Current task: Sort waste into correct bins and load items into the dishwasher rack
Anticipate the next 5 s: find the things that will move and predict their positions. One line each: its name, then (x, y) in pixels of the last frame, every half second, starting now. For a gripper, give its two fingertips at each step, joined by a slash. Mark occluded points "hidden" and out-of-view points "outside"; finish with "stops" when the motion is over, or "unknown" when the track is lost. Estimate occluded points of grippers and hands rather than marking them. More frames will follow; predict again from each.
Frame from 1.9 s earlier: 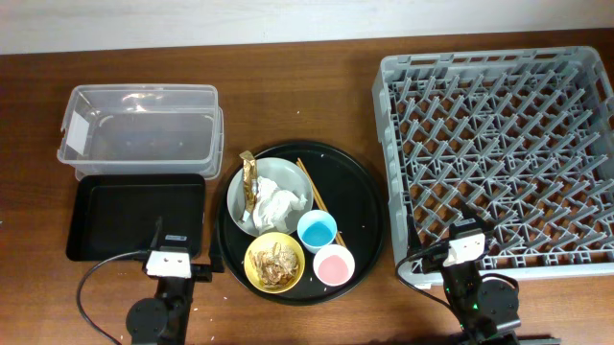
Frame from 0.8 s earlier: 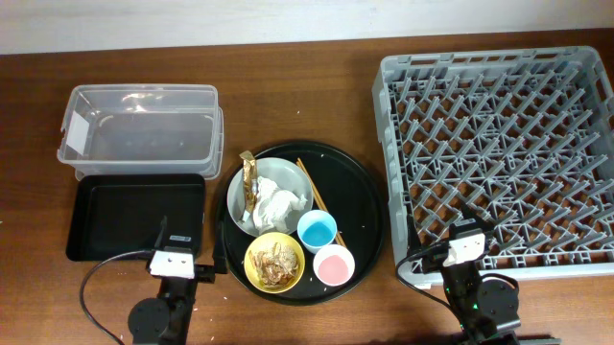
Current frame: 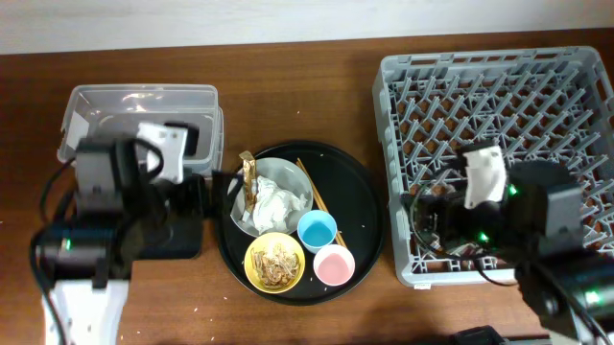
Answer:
blue cup: (317, 231) (312, 230) (323, 188) (328, 171) (397, 182) (441, 216) (430, 224) (425, 228) stops
pink cup: (334, 265) (334, 265) (334, 265) (334, 265) (334, 265) (333, 265) (329, 267) (324, 201) (326, 175) (369, 163) (478, 213)
robot's left gripper: (187, 180)/(237, 186) (289, 224)/(300, 227) (298, 170)/(298, 170) (315, 165)/(315, 165) (281, 176)/(309, 180) (270, 175)/(303, 181) (309, 229)/(334, 243) (319, 203)/(319, 203) (314, 171)/(314, 171) (321, 171)/(321, 172) (285, 180)/(314, 187)
robot's right gripper: (405, 199)/(454, 186) (399, 193)/(445, 192) (363, 181)/(395, 164) (344, 191)/(346, 174) (394, 198)/(412, 193) (426, 225)/(452, 232) (432, 172)/(481, 183) (418, 185)/(464, 192) (335, 194)/(344, 161) (335, 190)/(340, 173) (467, 218)/(496, 230)

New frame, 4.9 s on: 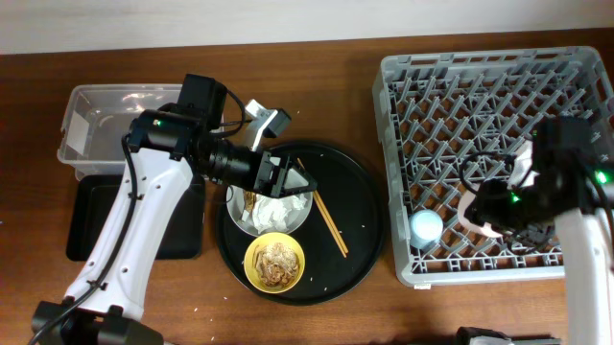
pink cup: (482, 213) (462, 214) stops
yellow bowl: (274, 263) (274, 263) (274, 263) (265, 245) (217, 217) (168, 197) (197, 206) (272, 240) (302, 257) stops
food scraps: (274, 265) (274, 265) (274, 265) (265, 248) (212, 230) (157, 223) (155, 228) stops
crumpled white napkin: (275, 205) (275, 205) (275, 205) hidden hidden (283, 194) (283, 194) (283, 194) (283, 194) (251, 181) (198, 159)
gold wrapper: (248, 184) (248, 184) (248, 184) (258, 173) (264, 167) (264, 167) (264, 167) (264, 167) hidden hidden hidden
grey plate: (270, 196) (270, 196) (270, 196) (276, 190) (280, 187) stops
robot's left gripper: (288, 179)/(315, 185) (280, 184)/(311, 190) (288, 266)/(306, 272) (294, 258)/(294, 258) (204, 197)/(204, 197) (159, 184)/(159, 184) (170, 190)/(170, 190) (322, 258)/(322, 258) (270, 183)/(309, 190) (276, 170)/(276, 170) (187, 124)/(232, 120)
robot's right gripper: (469, 215)/(497, 226) (450, 194)/(493, 210) (439, 179)/(483, 187) (438, 180)/(482, 188) stops

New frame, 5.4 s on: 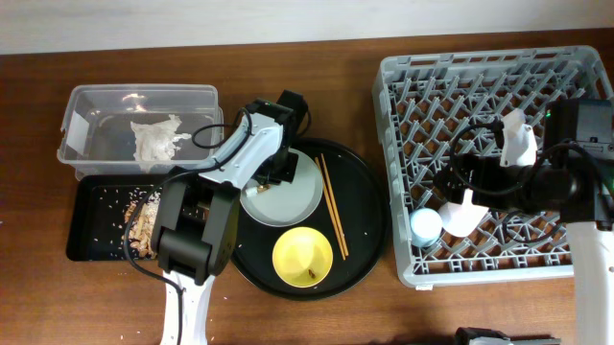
yellow bowl: (302, 257) (302, 257) (302, 257) (302, 257) (302, 257) (302, 257) (302, 257) (302, 257) (396, 198) (491, 139) (507, 128)
gold wrapper: (270, 170) (235, 152) (201, 135) (180, 125) stops
robot's left gripper: (269, 182)/(272, 183) (158, 120)/(192, 114) (244, 163)/(282, 168) (112, 200)/(191, 201) (103, 205)/(163, 189) (152, 225)/(200, 218) stops
robot's right gripper: (434, 181)/(480, 191) (434, 182)/(480, 193) (434, 182)/(480, 193) (434, 180)/(481, 190) (434, 180)/(481, 190) (434, 180)/(480, 190) (405, 179)/(446, 184) (326, 251)/(340, 249) (389, 189)/(389, 189) (525, 133)/(525, 134) (525, 139)/(525, 139)

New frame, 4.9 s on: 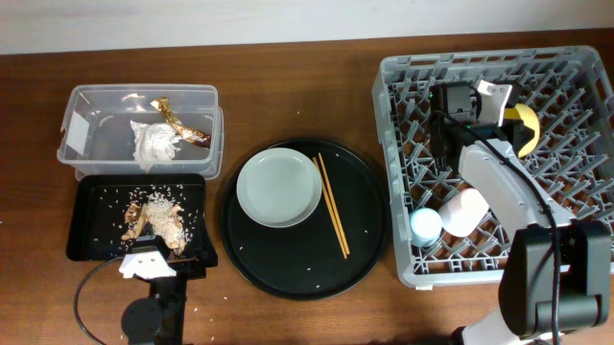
yellow bowl: (519, 130) (474, 122) (429, 114) hidden (493, 124) (477, 139) (456, 160) (456, 160) hidden (456, 160) (456, 160)
wooden chopstick: (335, 204) (335, 204) (335, 204) (335, 204) (335, 204) (335, 204) (335, 204) (360, 174) (405, 117) hidden (405, 151)
wooden chopstick: (330, 209) (330, 209) (330, 209) (330, 209) (330, 209) (330, 209) (330, 209) (328, 209) (328, 209) (332, 209) (350, 200)
robot's right gripper: (531, 135)/(532, 135) (435, 133)/(449, 131) (437, 120)/(461, 130) (545, 113)/(545, 113) (512, 133)/(512, 133) (395, 141)/(422, 138) (325, 215)/(335, 212) (345, 221)/(346, 221) (411, 140)/(422, 139) (328, 228)/(345, 221) (377, 168)/(377, 168)

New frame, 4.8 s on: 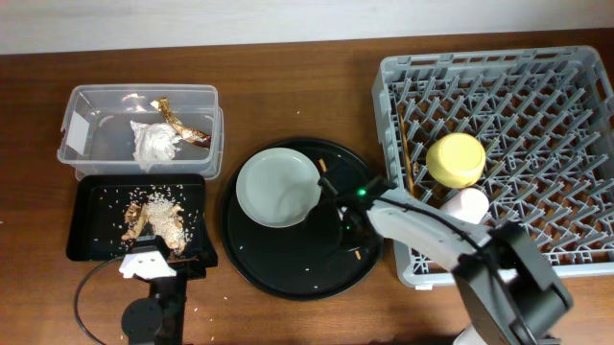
grey plate: (279, 188) (278, 194) (277, 200) (455, 90) (510, 58) (470, 59) (436, 86) (431, 93) stops
wooden chopstick: (340, 209) (369, 184) (399, 158) (405, 153) stops
robot's right gripper: (352, 240)/(353, 240) (395, 162)/(414, 159) (307, 203)/(324, 204) (463, 104)/(464, 104) (555, 97)/(555, 97) (517, 67)/(518, 67) (465, 67)/(489, 64) (310, 200)/(360, 164) (462, 191)/(536, 173) (425, 220)/(478, 210) (413, 214)/(462, 203)

